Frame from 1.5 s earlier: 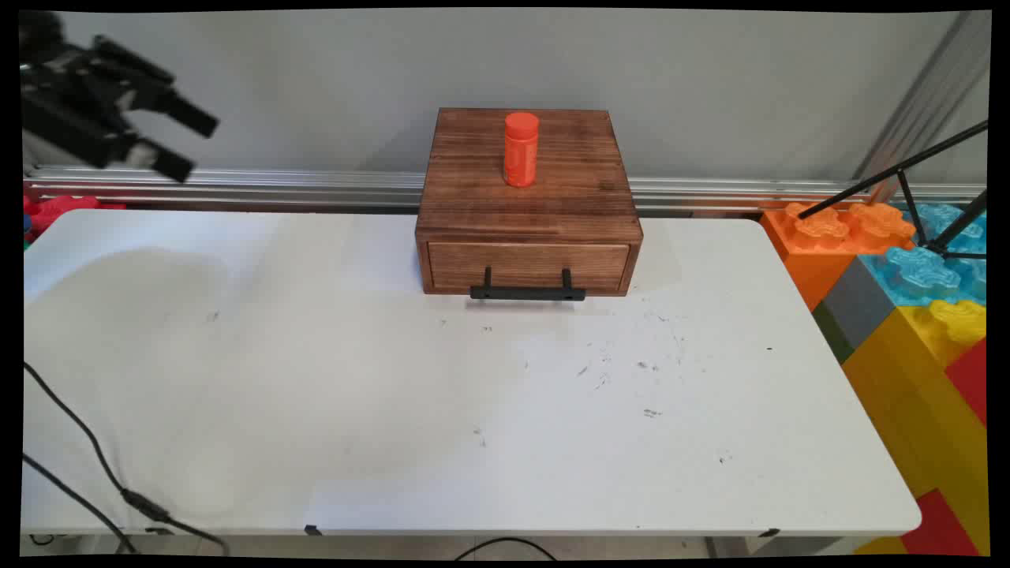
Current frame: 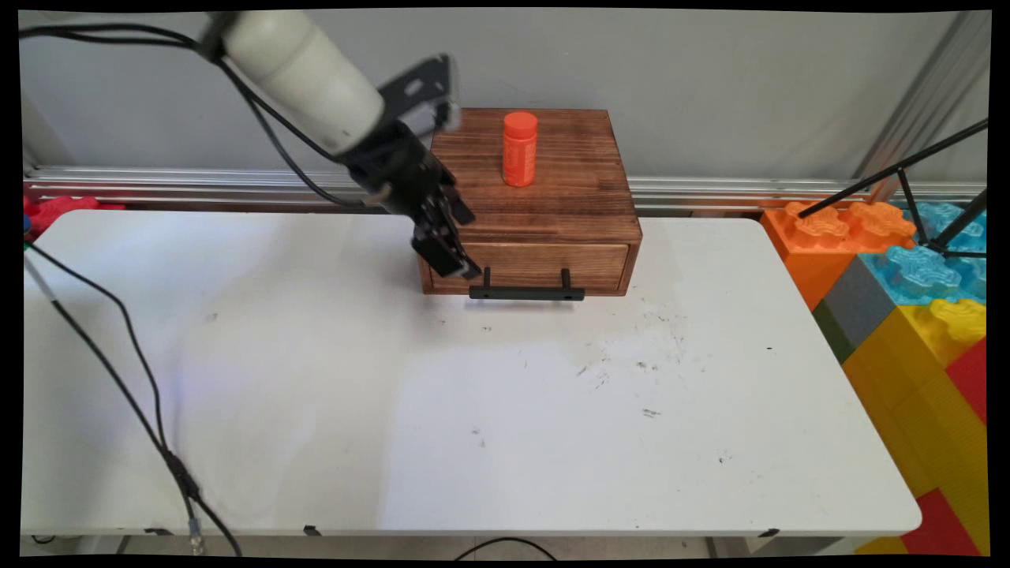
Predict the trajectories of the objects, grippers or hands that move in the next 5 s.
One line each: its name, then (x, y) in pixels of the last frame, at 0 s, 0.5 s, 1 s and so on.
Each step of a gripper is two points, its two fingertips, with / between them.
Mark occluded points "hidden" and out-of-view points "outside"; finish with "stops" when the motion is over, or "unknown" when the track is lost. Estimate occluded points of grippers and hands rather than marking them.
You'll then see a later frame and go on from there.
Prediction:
wooden drawer with black handle: (527, 268) (527, 268) (527, 268) (527, 268) (527, 268) (527, 269) (527, 273) (528, 278) (529, 285) (530, 293) (531, 301)
robot gripper: (473, 275)/(469, 218) (498, 301)/(495, 245) (516, 319)/(513, 265) (529, 330)/(524, 278) (535, 339)/(530, 286) (535, 346)/(532, 292) (537, 357)/(532, 301) (541, 368)/(537, 311) (545, 386)/(539, 326) (547, 407)/(541, 345) (545, 427)/(540, 362)

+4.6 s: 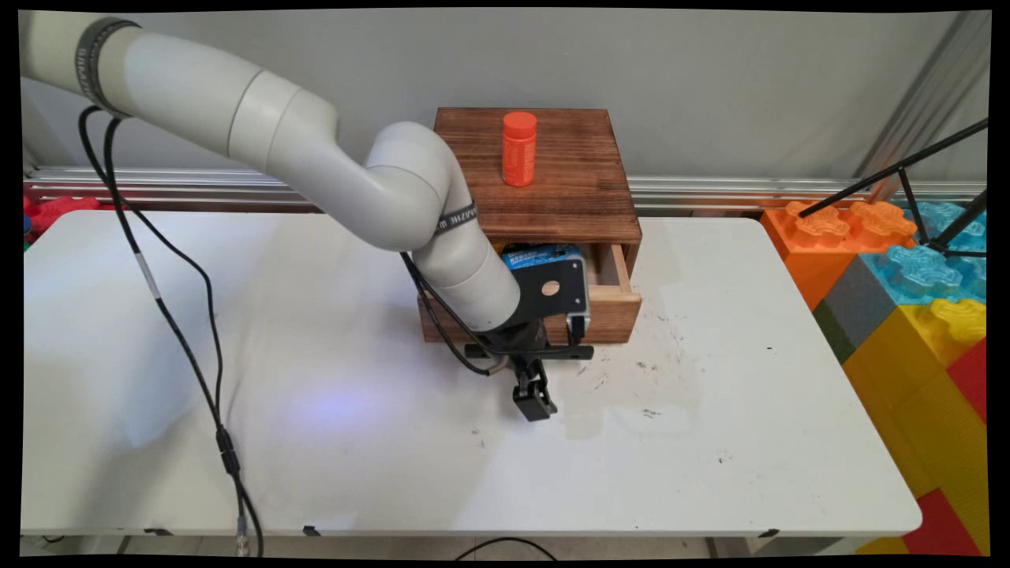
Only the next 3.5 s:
wooden drawer with black handle: (530, 295) (532, 302) (532, 310) (533, 317) (535, 326) (536, 335) (538, 346) (540, 353)
small blue box: (541, 267) (543, 277) (543, 287) (543, 296) (544, 309) (544, 323) (546, 338) (546, 348)
yellow and dark green snack packet: (518, 249) (518, 260) (518, 269) (518, 279) (518, 292) (518, 304) (518, 317) (518, 328)
robot gripper: (548, 412)/(541, 349) (545, 431)/(540, 365) (538, 447)/(536, 378) (534, 466)/(532, 393) (531, 487)/(532, 414) (527, 510)/(530, 433) (524, 535)/(527, 454) (522, 553)/(526, 469)

